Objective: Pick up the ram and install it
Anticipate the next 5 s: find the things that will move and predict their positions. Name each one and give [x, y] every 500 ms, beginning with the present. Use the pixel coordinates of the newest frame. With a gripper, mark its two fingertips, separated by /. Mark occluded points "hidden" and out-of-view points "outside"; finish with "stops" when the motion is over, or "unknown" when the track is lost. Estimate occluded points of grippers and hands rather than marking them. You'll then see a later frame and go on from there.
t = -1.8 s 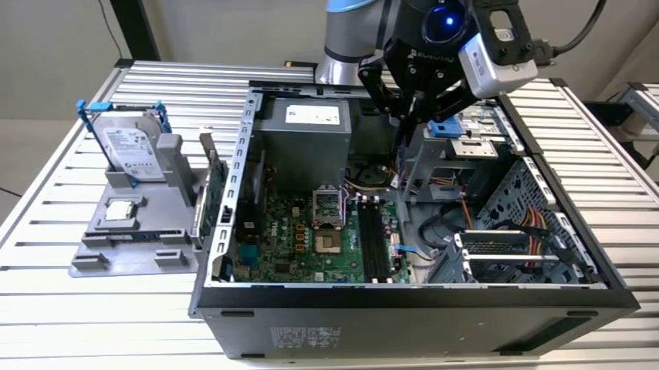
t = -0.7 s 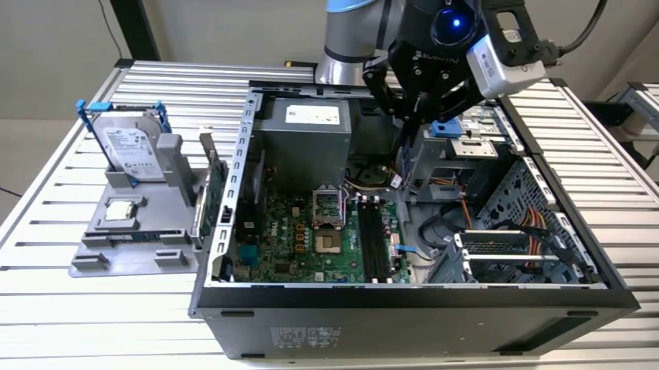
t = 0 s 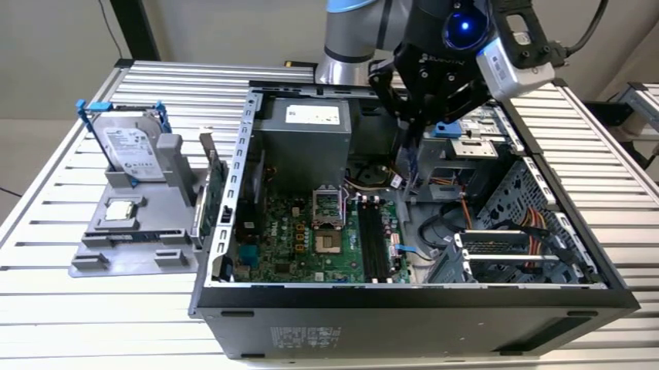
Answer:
blue RAM stick: [412, 162] [416, 165] [417, 168] [416, 170] [416, 171] [416, 173] [414, 176] [414, 178] [413, 181] stops
gripper: [409, 143]/[409, 143] [414, 145]/[414, 145] [414, 149]/[414, 149] [413, 152]/[413, 152] [413, 152]/[413, 152] [412, 155]/[412, 155] [411, 158]/[411, 158] [410, 161]/[410, 161] [409, 163]/[409, 163] stops

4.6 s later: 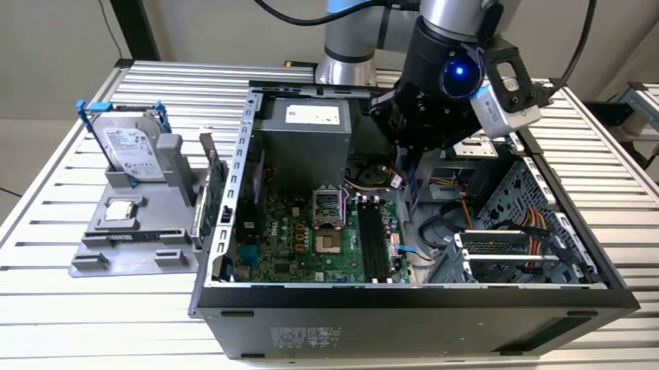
blue RAM stick: [412, 183] [411, 185] [410, 188] [409, 192] [407, 197] [406, 202] [405, 205] [405, 206] [404, 207] stops
gripper: [408, 166]/[408, 166] [407, 168]/[407, 168] [406, 173]/[406, 173] [405, 177]/[405, 177] [404, 181]/[404, 181] [403, 186]/[403, 186] [402, 188]/[402, 188] [402, 188]/[402, 188] [402, 190]/[402, 190] [401, 193]/[401, 193] [400, 196]/[400, 196]

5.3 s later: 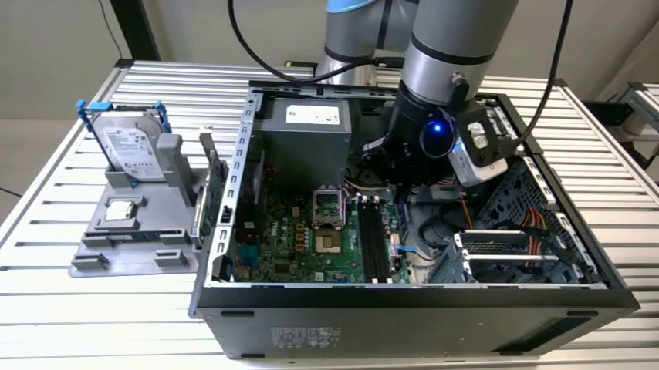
blue RAM stick: [402, 214] [400, 217] [399, 220] [398, 223] [397, 225] [396, 228] [395, 231] [395, 234] [395, 237] stops
gripper: [399, 198]/[399, 198] [397, 202]/[397, 202] [396, 204]/[396, 204] [395, 207]/[395, 207] [394, 210]/[394, 210] [393, 214]/[393, 214] [392, 216]/[392, 216] [392, 220]/[392, 220] [392, 223]/[392, 223] stops

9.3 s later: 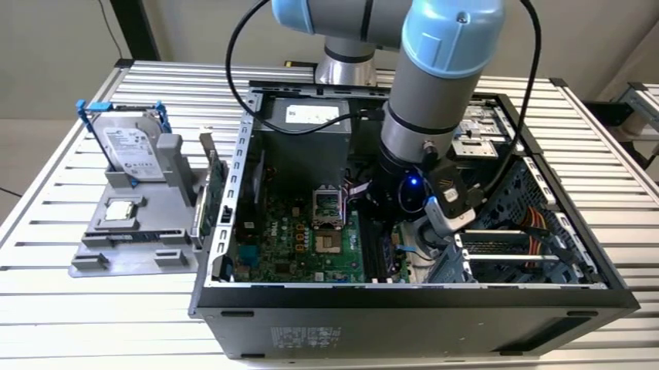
gripper: [384, 231]/[384, 231] [383, 232]/[383, 232] [383, 232]/[383, 232] [383, 231]/[383, 231] [383, 231]/[383, 231] [383, 232]/[383, 232] [382, 233]/[382, 233] [382, 233]/[382, 233] [382, 233]/[382, 233] [411, 229]/[356, 228] [411, 228]/[356, 227]

